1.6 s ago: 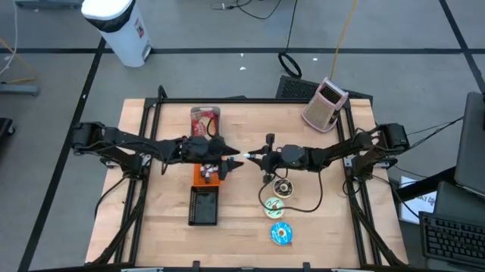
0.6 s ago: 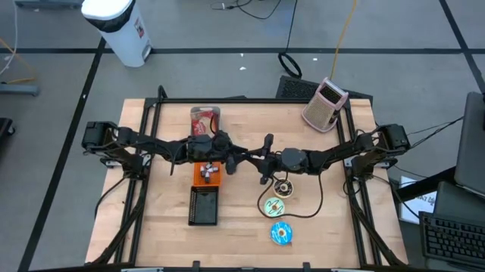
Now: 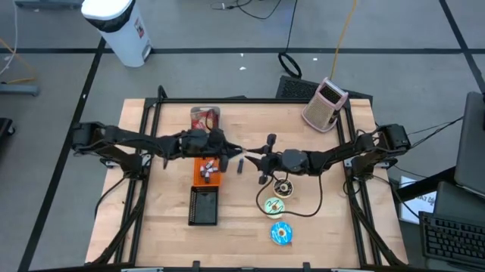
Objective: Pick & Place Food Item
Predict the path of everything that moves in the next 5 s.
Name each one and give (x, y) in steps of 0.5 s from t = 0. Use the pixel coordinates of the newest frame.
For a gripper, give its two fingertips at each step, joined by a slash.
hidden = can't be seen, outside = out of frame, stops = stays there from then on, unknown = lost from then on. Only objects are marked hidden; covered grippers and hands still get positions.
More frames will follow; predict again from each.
small dark tube with blue cap: (240, 166) (245, 167) (249, 167) (254, 168) (255, 168) (256, 166) (252, 161) (243, 160) (241, 161) (240, 166) (237, 167)
robot's left gripper: (242, 148)/(243, 151) (209, 159)/(210, 161) (205, 169)/(206, 172) (205, 168)/(209, 174) (208, 166)/(214, 176) (210, 164)/(217, 174) (217, 162)/(223, 172) (231, 153)/(234, 164) (242, 156)/(243, 170) (244, 160)/(243, 177) (244, 165)/(243, 171)
robot's right gripper: (245, 156)/(246, 151) (245, 153)/(246, 148) (246, 156)/(248, 150) (252, 169)/(256, 157) (252, 175)/(258, 166) (256, 173)/(260, 167) (256, 167)/(257, 165) (245, 163)/(245, 160) (244, 164)/(245, 161) (243, 172)/(243, 168) (243, 173)/(243, 169)

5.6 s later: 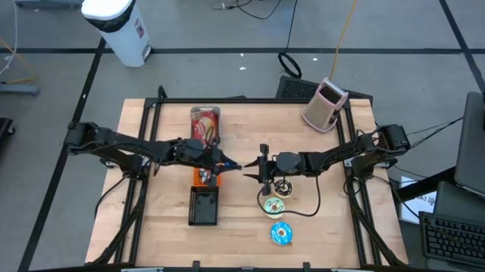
small dark tube with blue cap: (233, 166) (208, 169) stops
chocolate donut: (283, 187) (283, 187) (283, 187) (283, 187) (283, 187) (281, 191) (268, 180) (257, 166) (257, 162) (254, 162) (249, 162)
robot's left gripper: (238, 164)/(238, 168) (210, 169)/(211, 171) (208, 169)/(209, 174) (210, 161)/(214, 171) (216, 161)/(219, 172) (218, 160)/(221, 171) (224, 153)/(227, 165) (238, 151)/(240, 163) (255, 157)/(257, 170) (254, 151)/(257, 164) (251, 160)/(251, 164)
robot's right gripper: (243, 174)/(243, 168) (244, 174)/(243, 167) (243, 172)/(243, 165) (247, 175)/(247, 167) (283, 180)/(287, 173) (284, 189)/(287, 182) (265, 181)/(264, 179) (258, 158)/(258, 157) (258, 158)/(258, 156) (258, 160)/(258, 159) (257, 163)/(258, 158)

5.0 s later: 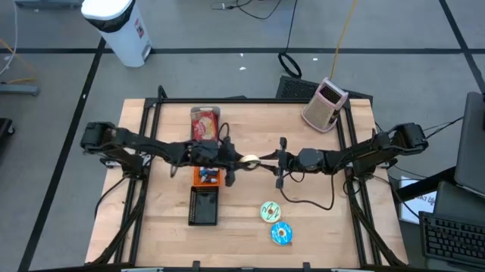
chocolate donut: (249, 162) (213, 183) (202, 192) (198, 196) stops
robot's left gripper: (251, 160)/(251, 164) (212, 179)/(212, 179) (200, 192)/(200, 192) (199, 194)/(200, 195) (197, 193)/(200, 199) (198, 193)/(200, 199) (199, 193)/(201, 200) (199, 192)/(201, 199) (194, 183)/(196, 190) (200, 178)/(200, 188) (206, 168)/(207, 178)
robot's right gripper: (257, 163)/(258, 158) (257, 164)/(258, 157) (257, 166)/(258, 158) (257, 166)/(258, 158) (257, 166)/(258, 158) (257, 166)/(258, 158) (257, 166)/(258, 158) (257, 166)/(258, 158) (257, 166)/(258, 158) (262, 184)/(263, 176) (277, 204)/(278, 197)

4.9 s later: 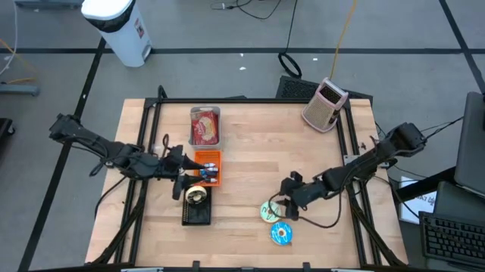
mint green donut: (271, 212) (270, 211) (265, 210) (251, 196) (242, 176) (241, 171) (227, 172) (196, 200) (199, 203) stops
robot's left gripper: (205, 168)/(205, 178) (211, 171)/(213, 182) (215, 175)/(216, 186) (223, 167)/(225, 176) (234, 167)/(236, 176) (237, 164)/(239, 172) (225, 171)/(225, 171) (194, 199)/(194, 199) (198, 203)/(199, 203) (199, 197)/(201, 201) (197, 197)/(200, 205)
robot's right gripper: (276, 203)/(277, 196) (272, 212)/(275, 201) (271, 208)/(272, 202) (252, 197)/(252, 196) (247, 167)/(247, 167) (247, 167)/(247, 166) (248, 171)/(249, 164) stops

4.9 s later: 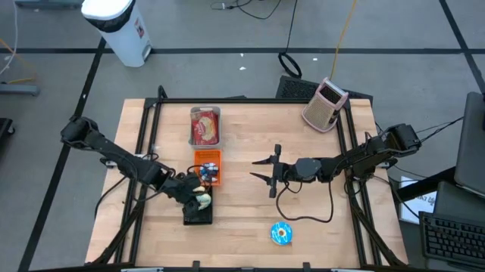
blue donut: (281, 233) (281, 233) (281, 233) (281, 233) (281, 233) (280, 236) (249, 194) (238, 181) (236, 177) (232, 177) (223, 184)
robot's left gripper: (197, 197)/(201, 205) (194, 188)/(197, 195) (203, 183)/(205, 190) (203, 183)/(206, 189) (204, 180)/(206, 187) (205, 177)/(208, 183) (220, 171)/(222, 177) (233, 171)/(235, 179) (234, 168)/(236, 183) (233, 166)/(236, 178) (216, 183)/(216, 186)
robot's right gripper: (250, 172)/(251, 163) (254, 186)/(254, 178) (276, 217)/(276, 206) (284, 230)/(285, 219) (283, 236)/(284, 226) (279, 234)/(278, 230) (250, 195)/(249, 193) (242, 176)/(241, 175) (240, 173)/(240, 172) (240, 176)/(240, 174) (242, 188)/(240, 177)

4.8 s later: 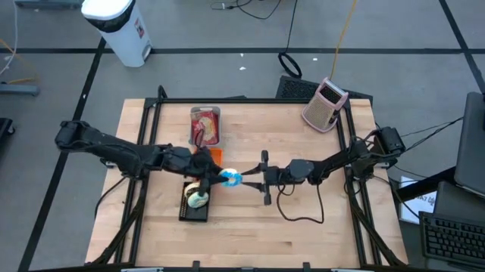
blue donut: (230, 178) (212, 194) (198, 207) (197, 211) stops
robot's left gripper: (230, 173)/(230, 179) (194, 204)/(194, 205) (196, 205)/(197, 206) (196, 206)/(198, 213) (199, 190)/(201, 202) (171, 164)/(159, 183) (187, 159)/(183, 177) (190, 161)/(187, 178) (191, 159)/(189, 176) stops
robot's right gripper: (241, 181)/(241, 174) (242, 189)/(240, 176) (242, 188)/(240, 176) (242, 189)/(240, 177) (242, 189)/(240, 177) (265, 174)/(265, 162) (293, 162)/(293, 151) (301, 156)/(302, 146) (301, 150)/(304, 140) stops

